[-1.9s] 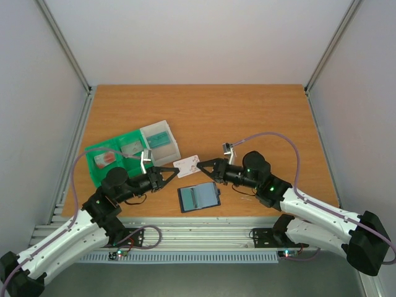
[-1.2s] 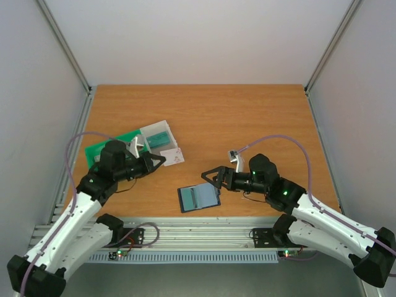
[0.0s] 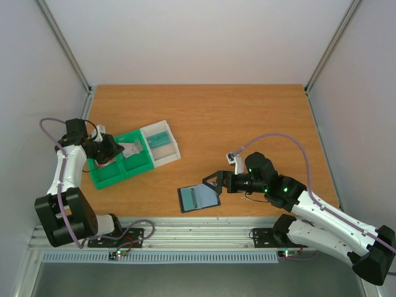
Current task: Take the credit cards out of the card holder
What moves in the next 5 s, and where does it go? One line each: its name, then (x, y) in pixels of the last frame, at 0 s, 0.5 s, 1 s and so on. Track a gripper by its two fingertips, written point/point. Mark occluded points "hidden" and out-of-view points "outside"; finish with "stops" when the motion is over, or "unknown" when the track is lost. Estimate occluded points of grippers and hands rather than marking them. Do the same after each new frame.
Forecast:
robot's left gripper: (124, 148)/(124, 148) (122, 144)/(122, 144) (123, 143)/(123, 143) (128, 143)/(128, 143) (127, 144)/(127, 144) (126, 144)/(126, 144) (123, 144)/(128, 141) (120, 139)/(133, 129) (127, 154)/(143, 143) (145, 167)/(158, 160) (159, 178)/(169, 174)
robot's right gripper: (203, 186)/(215, 175) (203, 184)/(215, 173) (202, 182)/(215, 172) (203, 183)/(217, 172) (204, 182)/(218, 171) (207, 181)/(221, 171) (209, 181)/(224, 170) (213, 179)/(231, 170) (208, 183)/(220, 177) (198, 192)/(205, 189) (193, 197)/(196, 195)

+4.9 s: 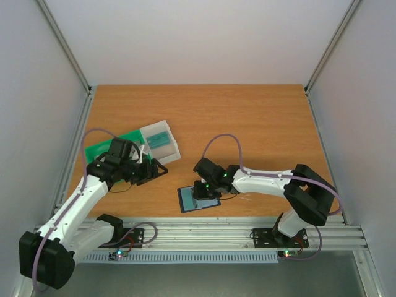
robot's left gripper: (157, 176)/(168, 171) (164, 187)/(172, 183) (174, 187)/(179, 184) (179, 189)/(182, 187) (179, 190)/(182, 188) (183, 188)/(184, 187) (183, 186)/(183, 186) (182, 184)/(183, 184) (183, 187)/(185, 186) (187, 187)/(189, 186) (189, 186)/(191, 186)

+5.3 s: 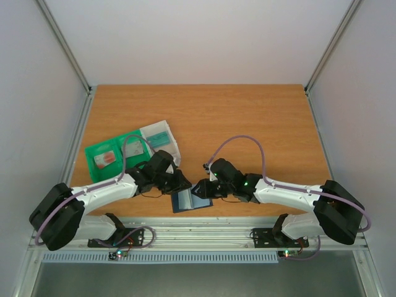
teal VIP card: hidden hidden (196, 196) (196, 196) (196, 196) (194, 196) (192, 195) (190, 193) (191, 198) (192, 208) (191, 208)
robot's left gripper: (189, 187)/(192, 186) (190, 187)/(192, 186) (190, 185)/(194, 184) (187, 189)/(191, 187) (187, 191)/(191, 190) (188, 191)/(190, 190) (191, 188)/(191, 188) (184, 188)/(184, 188) (189, 192)/(189, 192) (191, 198)/(191, 198) (189, 199)/(191, 199)
robot's right gripper: (192, 192)/(196, 190) (191, 197)/(195, 195) (197, 196)/(199, 195) (203, 192)/(206, 190) (201, 194)/(203, 193) (200, 194)/(202, 193) (200, 194)/(202, 193) (202, 194)/(204, 193) (203, 191)/(206, 187) (199, 199)/(201, 193) (198, 201)/(198, 201)

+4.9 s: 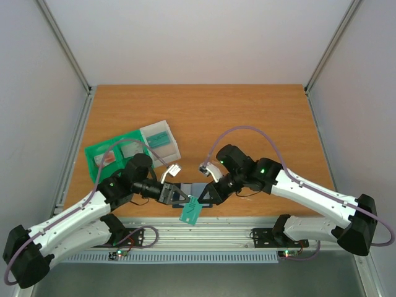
teal VIP card: (191, 210) (193, 191) (194, 173) (193, 162) (190, 163) (177, 152) (166, 145) (160, 140) stops
robot's left gripper: (190, 200)/(190, 200) (178, 180)/(186, 182) (178, 175)/(182, 174) (187, 169)/(187, 169) (185, 170)/(185, 170) (171, 156)/(171, 156) (160, 145)/(160, 145) (159, 139)/(159, 139) (158, 134)/(158, 134) stops
robot's right gripper: (198, 201)/(198, 201) (198, 187)/(198, 187) (204, 168)/(204, 168) (204, 162)/(204, 162) (205, 169)/(213, 165) (211, 180)/(227, 172) (219, 185)/(234, 174) (220, 186)/(235, 175) (220, 184)/(236, 174) (222, 184)/(238, 174) (223, 183)/(241, 173)

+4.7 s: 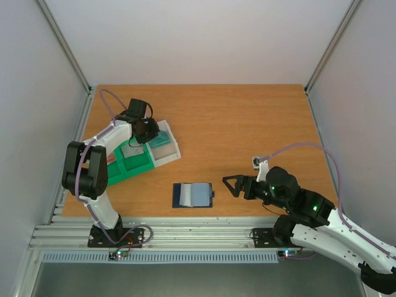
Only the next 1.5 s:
robot's left gripper: (157, 135)/(159, 134) (153, 133)/(158, 131) (141, 130)/(159, 121) (135, 141)/(153, 139)
robot's right gripper: (222, 184)/(239, 174) (223, 183)/(240, 173) (225, 180)/(245, 170) (235, 165)/(258, 156)

